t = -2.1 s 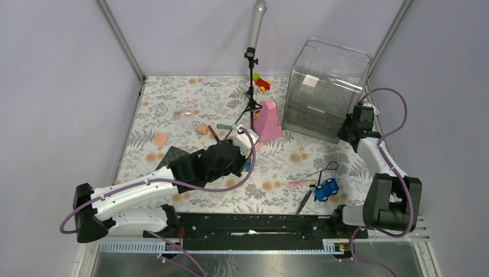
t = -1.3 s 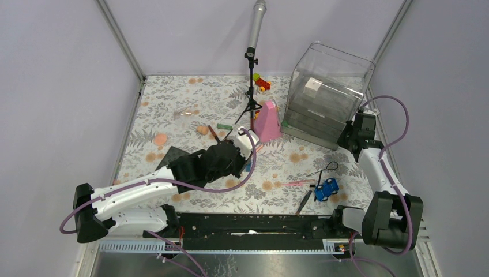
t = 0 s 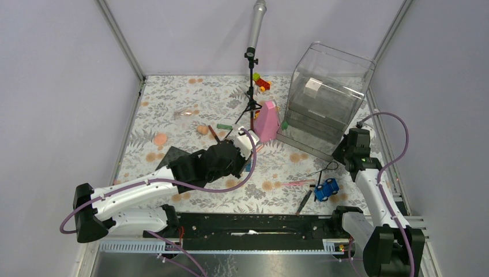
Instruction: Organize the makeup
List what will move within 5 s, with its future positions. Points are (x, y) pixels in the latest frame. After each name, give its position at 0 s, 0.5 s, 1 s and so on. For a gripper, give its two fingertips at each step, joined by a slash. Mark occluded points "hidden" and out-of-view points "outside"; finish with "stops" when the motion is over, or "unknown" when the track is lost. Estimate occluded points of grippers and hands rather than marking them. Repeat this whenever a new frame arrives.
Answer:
robot's left gripper: (248, 158)/(250, 160) (248, 158)/(250, 160) (253, 159)/(255, 161) (289, 151)/(290, 154) (310, 142)/(310, 145) (316, 127)/(312, 146) (314, 117)/(313, 141) (284, 101)/(302, 121) (219, 125)/(243, 135) (208, 138)/(231, 147) (207, 138)/(230, 146)
robot's right gripper: (335, 152)/(335, 152) (333, 153)/(335, 155) (335, 145)/(346, 153) (351, 128)/(368, 137) (367, 128)/(388, 137) (366, 130)/(388, 139) (361, 130)/(381, 140) (343, 130)/(359, 139) (280, 157)/(298, 160) (297, 184)/(311, 191) (302, 195)/(313, 201)

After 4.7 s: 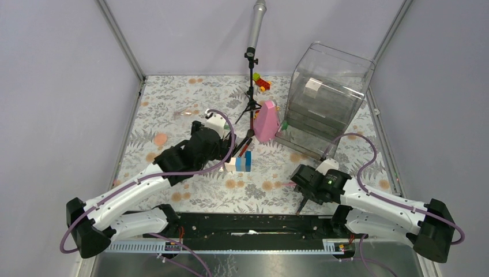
dark gray makeup pencil: (304, 201) (304, 201) (303, 200) hidden hidden hidden hidden (302, 146) stops
robot's left gripper: (207, 138)/(230, 146) (207, 138)/(230, 146) (206, 138)/(230, 146) (205, 138)/(228, 145) (204, 138)/(227, 145) (204, 138)/(227, 145) (204, 138)/(227, 145) (203, 138)/(227, 145) (202, 138)/(225, 144) (203, 145)/(226, 144) (204, 129)/(224, 126)
robot's right gripper: (299, 188)/(312, 195) (303, 198)/(310, 202) (300, 190)/(303, 191) (286, 151)/(289, 150) (304, 130)/(305, 127) (305, 134)/(306, 131) (303, 133)/(308, 123) (301, 120)/(317, 110) (295, 135)/(317, 133) (298, 144)/(320, 147) (296, 154)/(318, 155)

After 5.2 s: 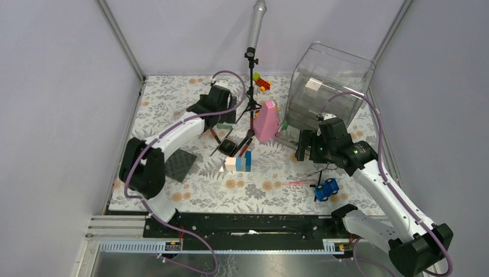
green cosmetic tube: (225, 126) (225, 126) hidden hidden hidden hidden hidden hidden hidden hidden (300, 142)
robot's left gripper: (210, 115)/(230, 117) (221, 109)/(231, 126) (224, 117)/(225, 133) (224, 121)/(225, 131) (225, 124)/(225, 125) (226, 109)/(226, 112) (278, 133)/(277, 136) (299, 135)/(298, 138) (303, 133)/(301, 139) (300, 121)/(297, 137) (259, 89)/(276, 105)
robot's right gripper: (296, 155)/(318, 156) (294, 159)/(315, 160) (294, 161)/(315, 162) (294, 162)/(315, 162) (294, 162)/(315, 162) (298, 154)/(320, 154) (316, 143)/(339, 146) (324, 145)/(347, 149) stops

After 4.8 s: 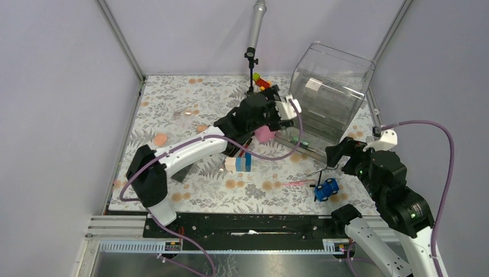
robot's left gripper: (275, 93)/(285, 115) (230, 106)/(250, 110) (205, 124)/(219, 117) (210, 130)/(221, 124) (210, 135)/(219, 129) (214, 132)/(214, 131) (210, 124)/(212, 123) (259, 112)/(260, 113) (303, 139)/(303, 141) (316, 137)/(315, 139) (310, 137)/(306, 145)
robot's right gripper: (327, 147)/(350, 152) (324, 149)/(347, 153) (323, 150)/(345, 154) (322, 150)/(345, 154) (322, 150)/(345, 155) (322, 150)/(345, 155) (323, 151)/(345, 155) (337, 148)/(360, 154) (361, 150)/(382, 159) stops

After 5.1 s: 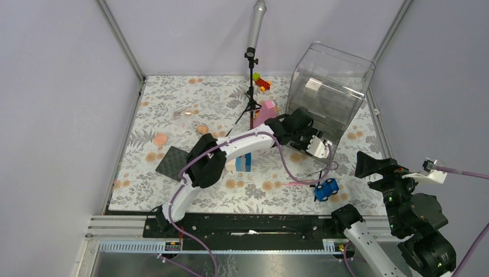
blue and cream block stack: (238, 162) (238, 162) (238, 162) (239, 162) (239, 162) (251, 163) (260, 164) stops
robot's left gripper: (311, 134)/(307, 144) (292, 112)/(295, 131) (246, 102)/(265, 112) (204, 141)/(220, 140) (211, 159)/(223, 158) (241, 158)/(252, 161) (238, 147)/(247, 149) (241, 151)/(248, 153) (241, 150)/(248, 152) (245, 150)/(248, 150) (240, 146)/(242, 147)
robot's right gripper: (360, 150)/(381, 159) (353, 147)/(377, 156) (342, 148)/(365, 155) (328, 149)/(350, 155) (323, 147)/(345, 152) stops

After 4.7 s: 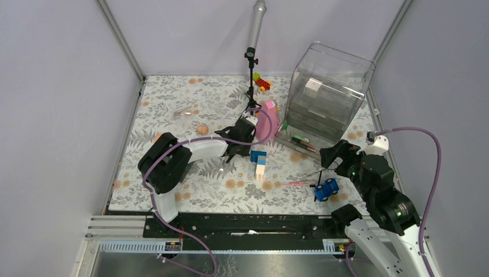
red lip gloss with black cap: hidden hidden (283, 124) hidden hidden hidden hidden (293, 135) stops
robot's left gripper: (245, 150)/(247, 150) (239, 133)/(241, 134) (260, 129)/(261, 131) (295, 127)/(295, 130) (300, 134)/(300, 137) (298, 134)/(296, 142) (297, 122)/(296, 134) (256, 95)/(272, 107) (220, 125)/(238, 128) (212, 135)/(233, 131) (216, 141)/(231, 126)
robot's right gripper: (321, 149)/(342, 155) (325, 149)/(346, 155) (331, 151)/(351, 157) (338, 152)/(359, 160) (346, 156)/(366, 164) (346, 157)/(366, 165) (346, 157)/(366, 165) (343, 157)/(364, 165) (342, 155)/(363, 163) (339, 155)/(360, 163) (338, 155)/(359, 163)

